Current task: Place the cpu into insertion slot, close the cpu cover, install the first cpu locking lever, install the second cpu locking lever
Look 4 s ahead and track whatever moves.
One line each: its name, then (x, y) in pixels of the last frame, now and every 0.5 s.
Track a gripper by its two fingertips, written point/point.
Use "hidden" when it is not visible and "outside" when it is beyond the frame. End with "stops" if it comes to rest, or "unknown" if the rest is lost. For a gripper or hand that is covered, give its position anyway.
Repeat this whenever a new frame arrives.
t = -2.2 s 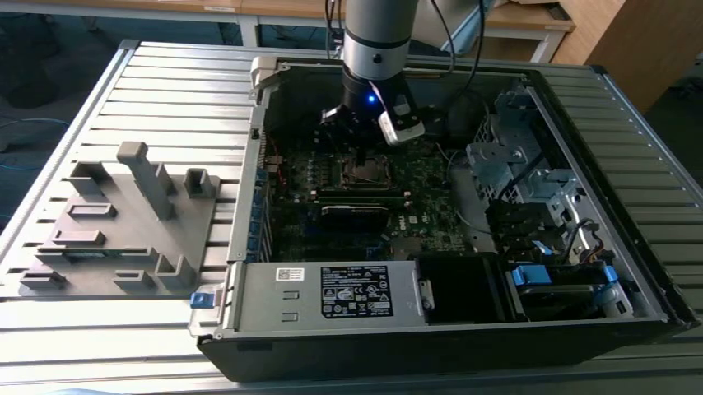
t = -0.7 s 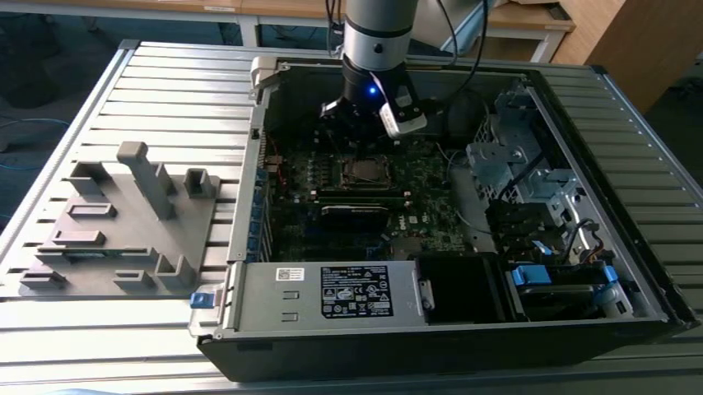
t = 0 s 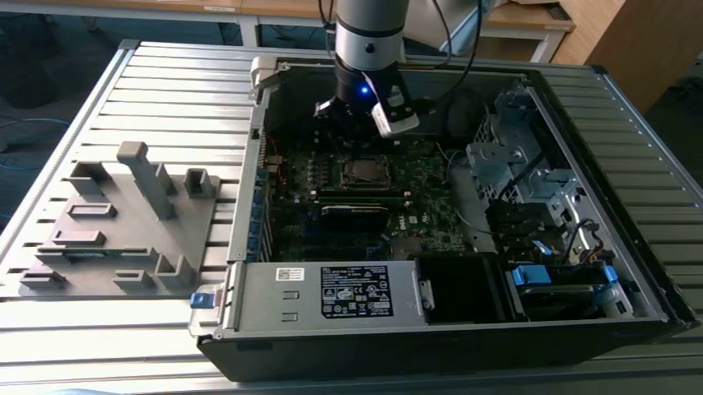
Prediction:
gripper: (358, 158)/(358, 158) (353, 158)/(353, 158) (351, 157)/(351, 157) (351, 155)/(351, 155) (351, 153)/(351, 153) (349, 153)/(348, 153) (343, 153)/(343, 153) stops

